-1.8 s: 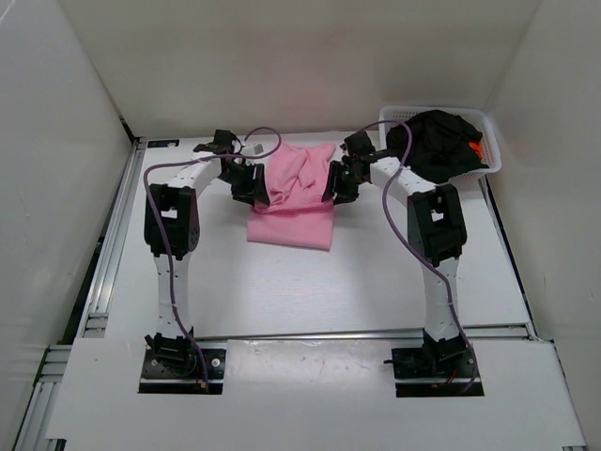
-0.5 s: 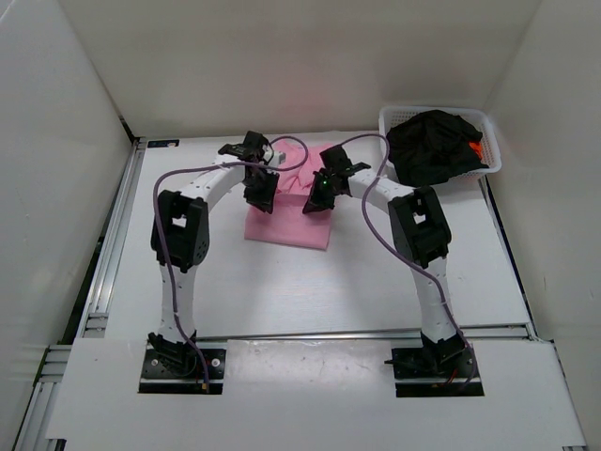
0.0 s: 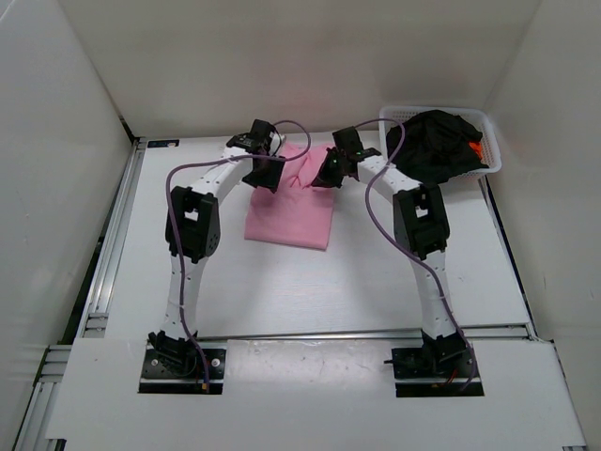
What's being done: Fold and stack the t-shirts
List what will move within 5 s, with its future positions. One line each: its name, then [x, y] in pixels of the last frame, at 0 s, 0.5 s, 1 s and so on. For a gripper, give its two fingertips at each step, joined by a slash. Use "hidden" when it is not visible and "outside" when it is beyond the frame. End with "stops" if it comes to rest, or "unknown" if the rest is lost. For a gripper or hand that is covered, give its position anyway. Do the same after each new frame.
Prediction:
pink t-shirt: [293, 196] [293, 196] [293, 196] [295, 196] [291, 218] [289, 235] [288, 244] [289, 231] [294, 222] [295, 221] [293, 217]
robot's left gripper: [256, 185]/[275, 191] [230, 183]/[257, 186] [238, 235]/[261, 236] [248, 236]/[256, 236] [246, 257]/[247, 257] [228, 281]/[230, 282] [239, 240]/[241, 240] [249, 214]/[251, 214] [252, 192]/[265, 194] [252, 177]/[264, 179] [272, 204]/[285, 207]
robot's right gripper: [313, 182]/[314, 182] [320, 184]/[341, 193] [318, 242]/[337, 251] [319, 245]/[323, 247] [327, 256]/[327, 256] [330, 292]/[330, 292] [330, 260]/[330, 260] [331, 231]/[331, 231] [333, 200]/[342, 207] [338, 188]/[339, 188] [319, 212]/[319, 212]

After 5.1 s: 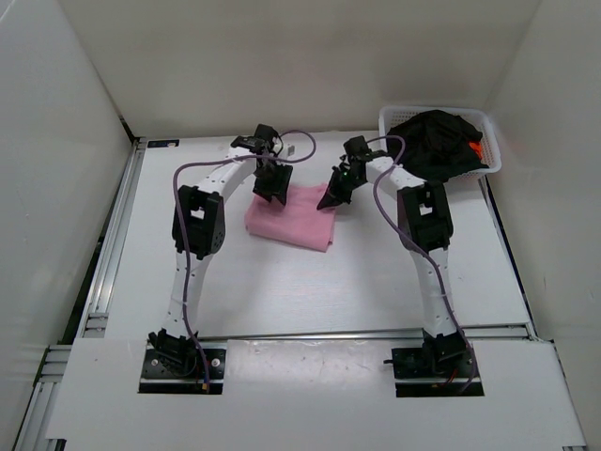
pink t-shirt: [292, 216] [291, 215] [290, 214] [289, 213] [289, 213] [269, 206] [237, 194] [205, 182] [181, 169] [170, 164] [163, 161]
robot's left gripper: [270, 199]/[285, 203] [254, 203]/[273, 207] [251, 228]/[268, 232] [246, 216]/[272, 221] [238, 211]/[262, 212] [260, 219]/[261, 219] [237, 213]/[238, 212] [179, 190]/[180, 190] [145, 174]/[147, 174] [128, 165]/[136, 163] [110, 148]/[138, 140]
robot's right gripper: [319, 206]/[319, 206] [323, 201]/[323, 201] [315, 246]/[315, 246] [320, 239]/[320, 240] [325, 223]/[334, 229] [325, 230]/[329, 233] [348, 223]/[362, 231] [364, 218]/[380, 226] [369, 221]/[385, 227] [370, 217]/[387, 223] [385, 147]/[409, 158]

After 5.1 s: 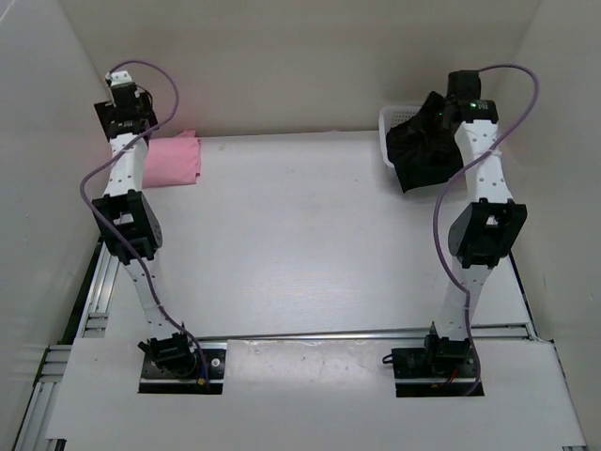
black t-shirt: [433, 147] [431, 148] [433, 143] [382, 178] [319, 267] [286, 319] [287, 319] [285, 307] [292, 258] [306, 219] [316, 202]
robot's left gripper: [112, 130]/[143, 122] [129, 136]/[163, 129] [129, 137]/[165, 133] [130, 184]/[169, 180] [134, 200]/[172, 195] [178, 245]/[212, 247] [202, 283]/[227, 291] [207, 272]/[209, 273] [203, 220]/[204, 221] [165, 174]/[167, 174] [164, 166]/[166, 167]
robot's right gripper: [411, 132]/[434, 146] [430, 149]/[437, 154] [459, 93]/[459, 93] [447, 62]/[447, 62] [304, 138]/[325, 141] [331, 262]/[359, 261] [339, 337]/[363, 327] [344, 296]/[344, 296] [362, 225]/[362, 225] [433, 156]/[433, 156] [423, 160]/[423, 160]

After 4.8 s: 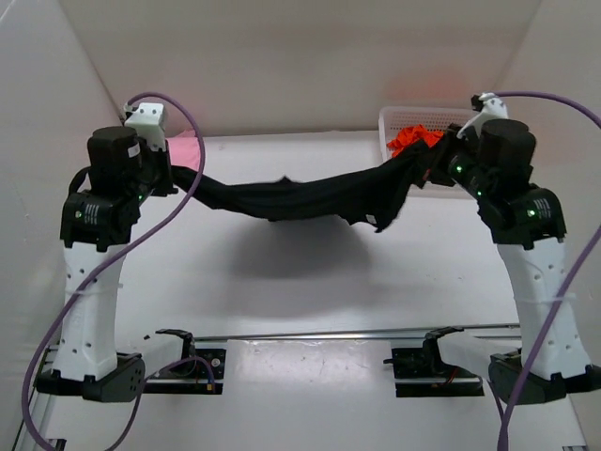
black t-shirt: [310, 195] [324, 211] [324, 221] [317, 224] [317, 224] [315, 224] [317, 210] [316, 215] [316, 220] [314, 219] [302, 200]
robot's left gripper: [169, 171]/[171, 171] [154, 160]/[156, 160] [199, 215]/[202, 216] [188, 238]/[216, 238] [193, 268]/[218, 268] [212, 264]/[213, 264] [194, 231]/[196, 231] [200, 231]/[201, 231] [204, 249]/[206, 249] [202, 252]/[203, 252] [188, 164]/[190, 164]
robot's right gripper: [418, 155]/[418, 155] [437, 149]/[437, 149] [379, 119]/[383, 119] [358, 179]/[385, 188] [362, 267]/[391, 277] [365, 266]/[379, 274] [390, 240]/[390, 240] [373, 217]/[380, 218] [373, 242]/[398, 247] [370, 262]/[380, 264] [357, 148]/[357, 148]

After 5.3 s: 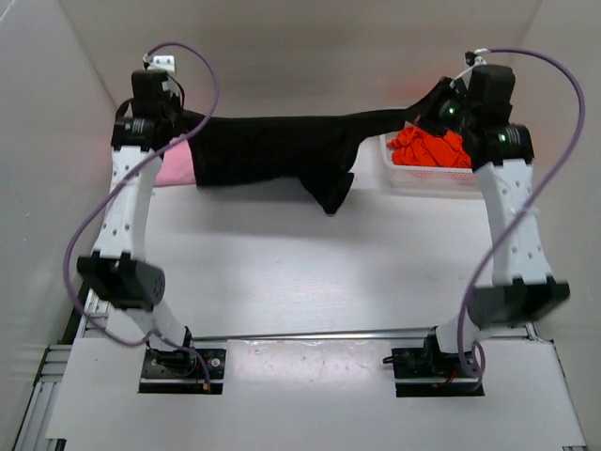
black t-shirt: [285, 148] [284, 206] [280, 244] [292, 184] [307, 165] [290, 254] [290, 262] [291, 261] [293, 260] [292, 264] [290, 265]
robot's left gripper: [169, 124]/[171, 124] [184, 235]/[186, 235] [175, 284]/[177, 284] [174, 111]/[176, 110] [183, 171]/[184, 171] [183, 277]/[185, 278] [182, 270]/[184, 270] [191, 255]/[193, 256] [190, 258]/[192, 258] [171, 292]/[172, 293] [174, 289]/[177, 290]
robot's right gripper: [403, 113]/[403, 113] [377, 253]/[377, 253] [367, 315]/[367, 315] [374, 137]/[374, 137] [386, 177]/[386, 177] [369, 301]/[369, 301] [371, 283]/[371, 283] [376, 282]/[376, 282] [376, 282]/[376, 282] [374, 332]/[374, 332] [377, 300]/[377, 300]

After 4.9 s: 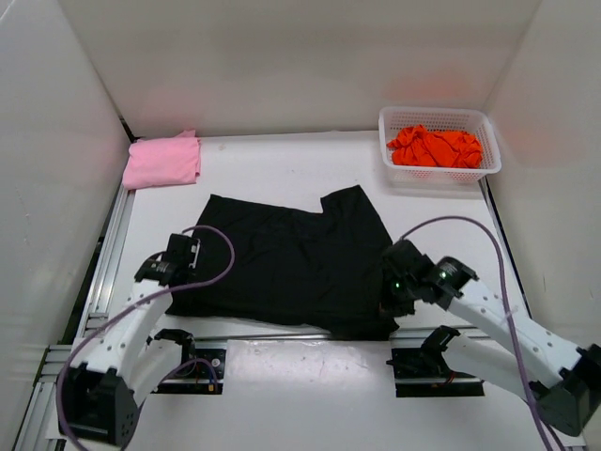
black t-shirt: [291, 266] [293, 261] [293, 259] [293, 259] [293, 259] [287, 257] stops
robot's left gripper: [172, 298]/[174, 298] [185, 267]/[188, 268] [180, 254]/[191, 257] [151, 251]/[184, 249] [173, 285]/[198, 283] [180, 289]/[186, 289] [156, 240]/[185, 243] [282, 250]/[299, 272] [324, 278]/[333, 297] [326, 288]/[329, 295] [321, 279]/[323, 281]
robot's right gripper: [376, 313]/[376, 313] [380, 286]/[380, 286] [375, 269]/[383, 271] [373, 276]/[399, 284] [369, 325]/[398, 334] [380, 315]/[380, 315] [374, 308]/[387, 313] [385, 304]/[389, 307] stops

